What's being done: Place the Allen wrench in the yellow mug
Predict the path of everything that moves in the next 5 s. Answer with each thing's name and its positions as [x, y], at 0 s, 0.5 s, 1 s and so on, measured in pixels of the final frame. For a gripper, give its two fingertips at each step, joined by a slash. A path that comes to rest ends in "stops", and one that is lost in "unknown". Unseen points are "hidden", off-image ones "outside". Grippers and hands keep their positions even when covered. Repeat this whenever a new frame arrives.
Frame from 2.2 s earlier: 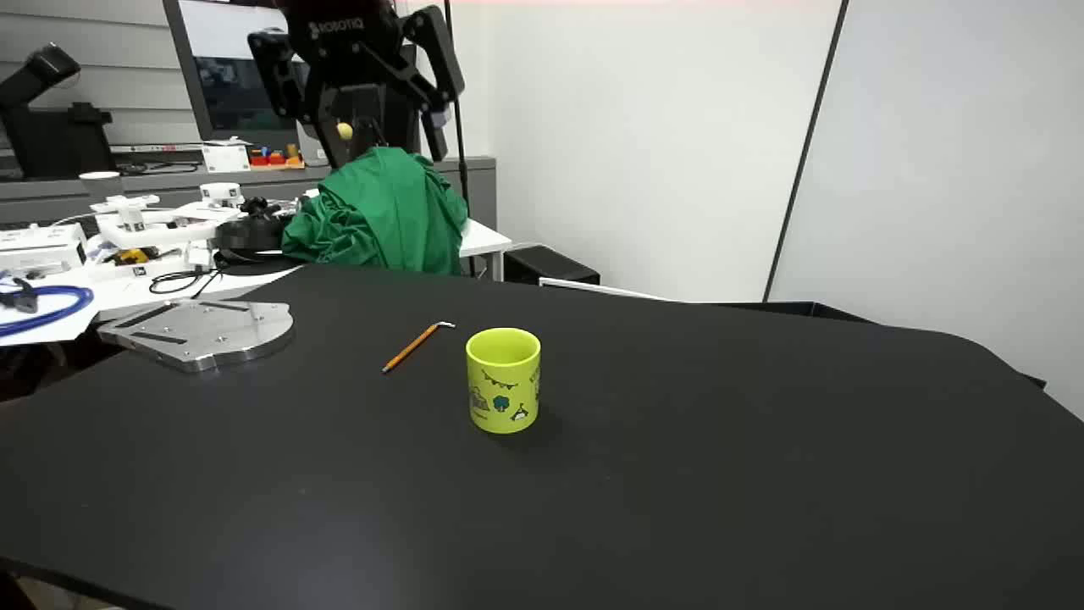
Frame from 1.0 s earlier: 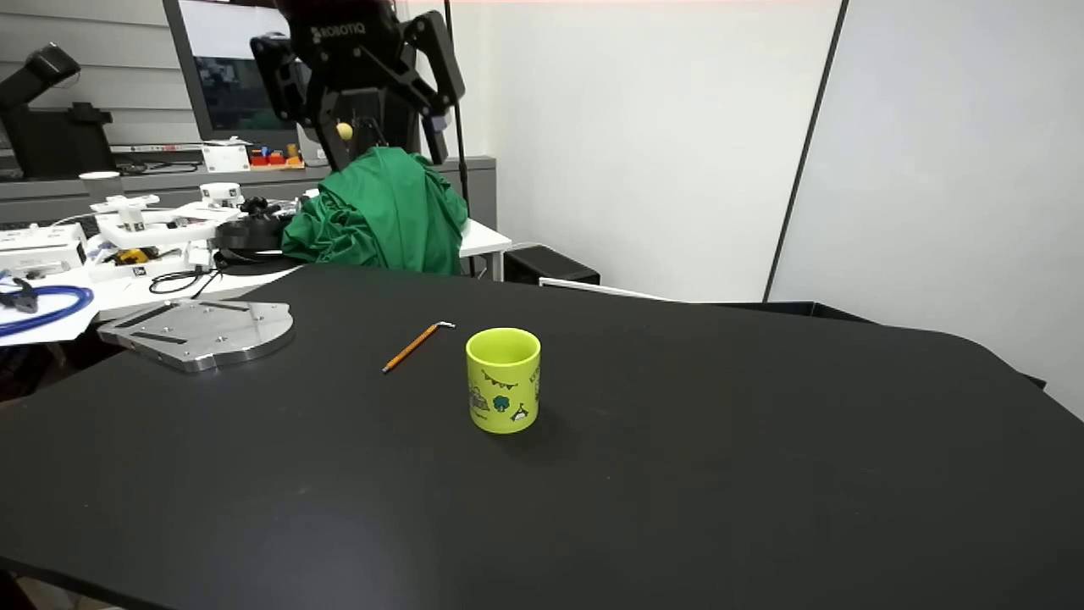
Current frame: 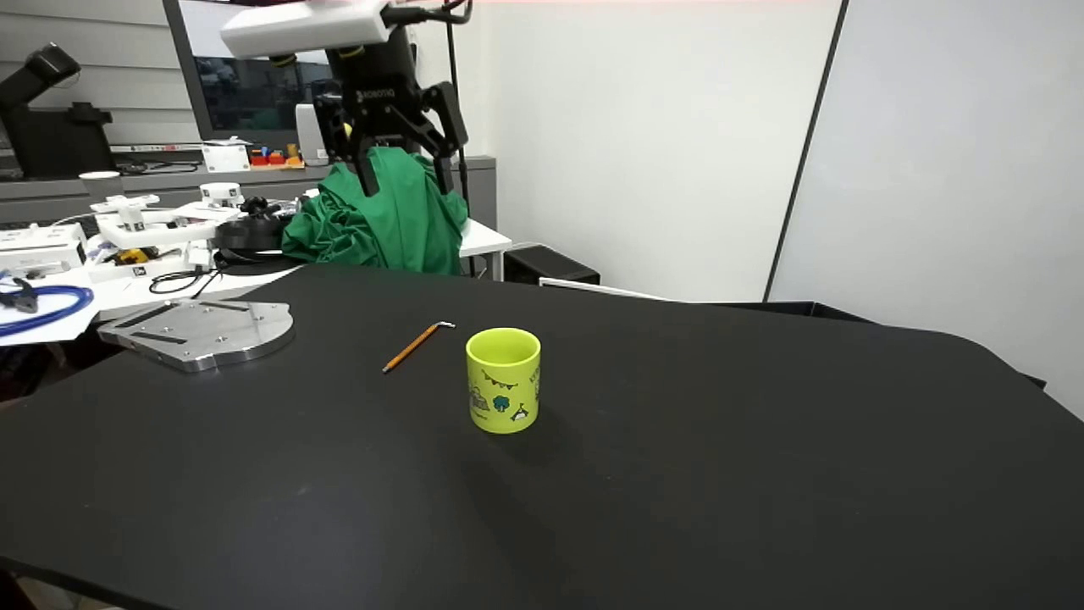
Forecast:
gripper: [445, 189]/[376, 191] [433, 201]/[376, 200] [414, 214]/[362, 210] [426, 241]/[376, 236] [429, 256]/[379, 251] [430, 255]/[379, 250] [439, 275]/[389, 270] [437, 314]/[388, 308] [429, 331]/[382, 324] [417, 338]/[394, 334] [410, 335]/[406, 334]

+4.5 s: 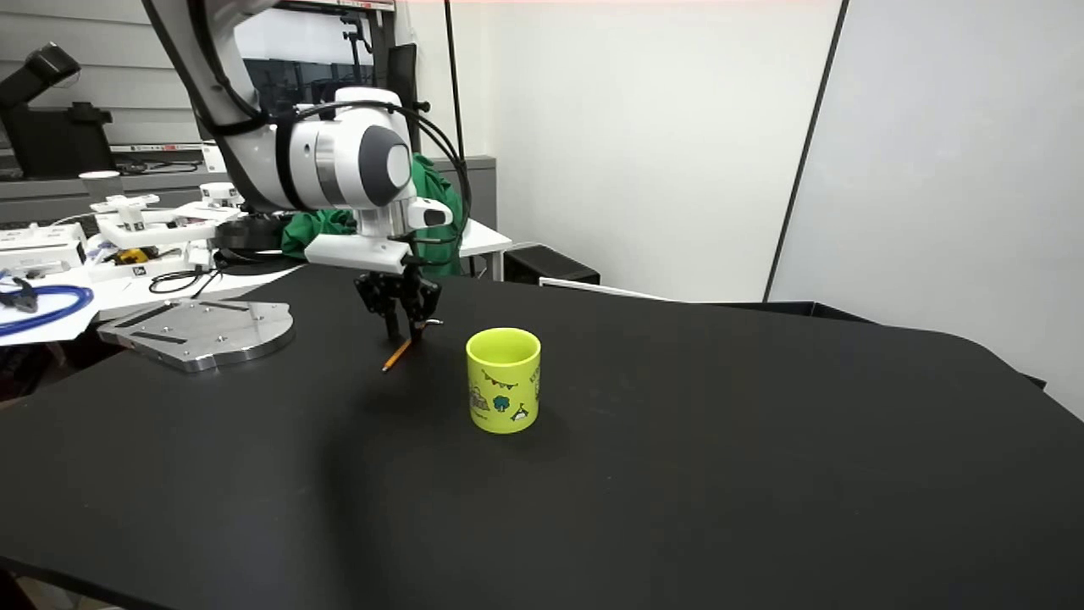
orange-handled Allen wrench: [408, 344] [416, 323] [423, 302] [436, 275] [449, 248] [453, 252] [448, 266] [444, 280] [451, 290] [457, 305] [462, 331]
gripper: [416, 338]/[394, 334] [411, 335]/[406, 334] [433, 298]/[429, 297] [449, 254]/[444, 253] [462, 244]/[458, 242] [471, 254]/[468, 251] [457, 281]/[454, 277] [458, 291]/[455, 288] [465, 304]/[462, 300] [470, 318]/[468, 315] [472, 344]/[469, 339]

